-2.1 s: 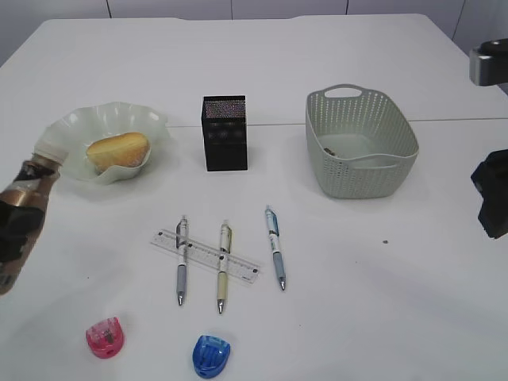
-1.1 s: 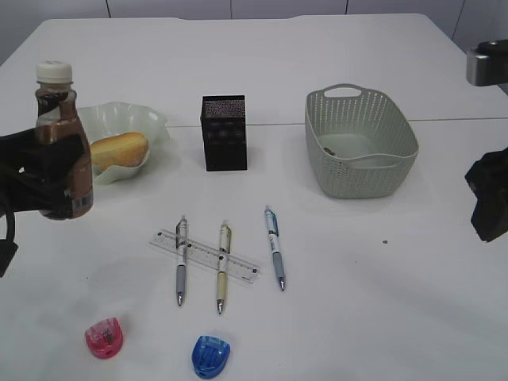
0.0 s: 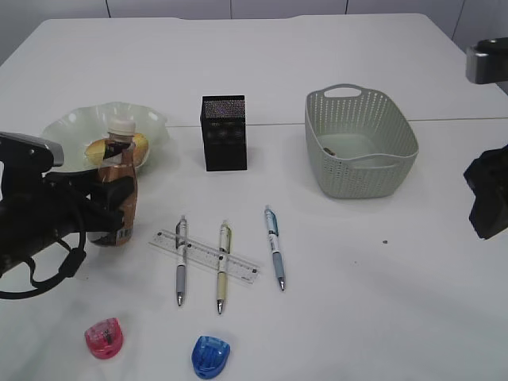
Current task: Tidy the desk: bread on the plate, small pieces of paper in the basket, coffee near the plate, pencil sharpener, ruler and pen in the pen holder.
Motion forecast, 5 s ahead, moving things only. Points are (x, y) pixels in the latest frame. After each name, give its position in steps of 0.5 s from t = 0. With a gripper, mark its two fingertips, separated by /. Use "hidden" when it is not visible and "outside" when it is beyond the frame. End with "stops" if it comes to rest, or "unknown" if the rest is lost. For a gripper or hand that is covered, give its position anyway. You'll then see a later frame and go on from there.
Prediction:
brown coffee bottle: (116, 186) (128, 177) (134, 174) (131, 178) (129, 183) stops
robot's left gripper: (114, 181)/(137, 187) (129, 177)/(150, 182) (133, 175)/(157, 182) (125, 178)/(154, 189) (113, 136)/(146, 149) (67, 70)/(109, 84) outside/(25, 89) outside outside stops
robot's right gripper: (485, 228)/outside (483, 225)/outside (484, 225)/outside (482, 223)/outside (482, 222)/outside (482, 222)/outside (483, 223)/outside (487, 221)/outside (471, 232)/outside (379, 289)/(424, 273) (224, 302)/(268, 283)

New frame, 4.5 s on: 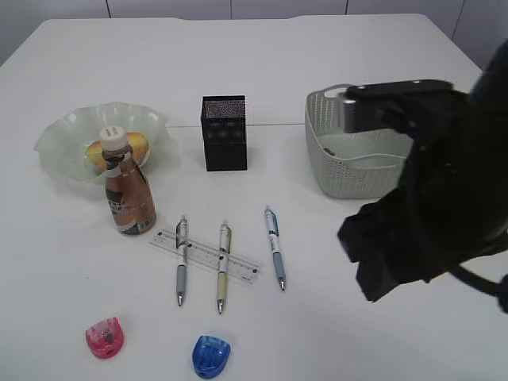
blue pencil sharpener: (211, 356) (211, 356) (211, 356) (211, 356) (211, 356) (212, 356) (210, 348) (220, 298) (248, 205) (255, 153) (250, 125)
robot's right gripper: (375, 290)/(419, 273) (221, 304)/(265, 285) (188, 333)/(232, 329) (185, 354)/(227, 356) (187, 339)/(227, 344) (195, 358)/(235, 363) (200, 361)/(228, 362) (200, 300)/(229, 297) (238, 190)/(261, 197) (239, 126)/(258, 134) (249, 81)/(263, 92)

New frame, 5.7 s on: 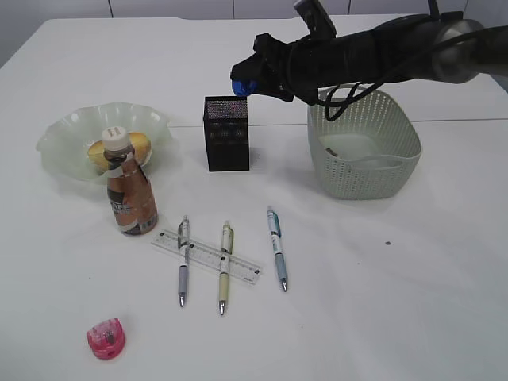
robot's right gripper: (234, 76)/(246, 87) (233, 77)/(244, 87) (232, 76)/(244, 87) (225, 74)/(237, 85) (227, 71)/(239, 84) (226, 70)/(240, 84) (225, 69)/(241, 85) (233, 87)/(253, 101) (297, 58)/(324, 66) (368, 95)/(401, 95) (477, 196)/outside

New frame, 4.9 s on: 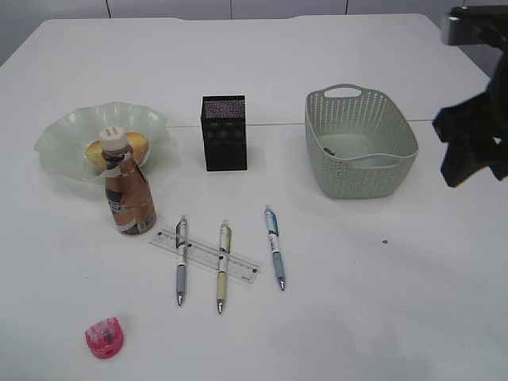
robot's left gripper: outside outside (15, 238)/(55, 231) (70, 288)/(113, 269) (61, 327)/(110, 308) (89, 347)/(137, 321) (94, 354)/(141, 331) (94, 348)/(140, 327) (102, 349)/(140, 332) (107, 347)/(135, 335) (105, 341)/(133, 337)
robot's right gripper: (451, 179)/(490, 172) outside outside outside outside outside outside outside outside outside outside

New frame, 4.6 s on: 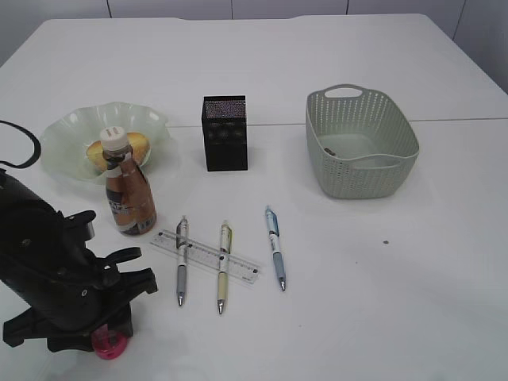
pink pencil sharpener: (110, 339) (101, 335) (111, 257) (154, 129) (183, 49) (210, 48) (221, 57) (221, 63) hidden hidden hidden
robot's left gripper: (107, 347)/(135, 335) (104, 338)/(132, 336) (112, 252)/(137, 259) (159, 88)/(184, 96) (183, 36)/(205, 40) (217, 48)/(237, 52) (223, 57)/(241, 60) (224, 61)/(242, 64) (221, 65)/(247, 70) (208, 45)/(237, 51) (117, 38)/(149, 42)

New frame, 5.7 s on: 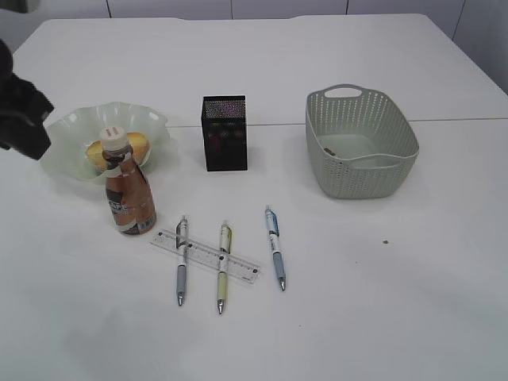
robot's left gripper: (23, 143)/(48, 150) outside outside outside outside outside outside stops
robot's right gripper: outside (490, 205)/outside (393, 153)/(424, 140) (246, 190)/(266, 168) (194, 240)/(209, 213) (187, 254)/(201, 228) (188, 261)/(203, 233) (189, 267)/(206, 235) (193, 265)/(209, 232) (195, 269)/(210, 236) (197, 272)/(212, 240)

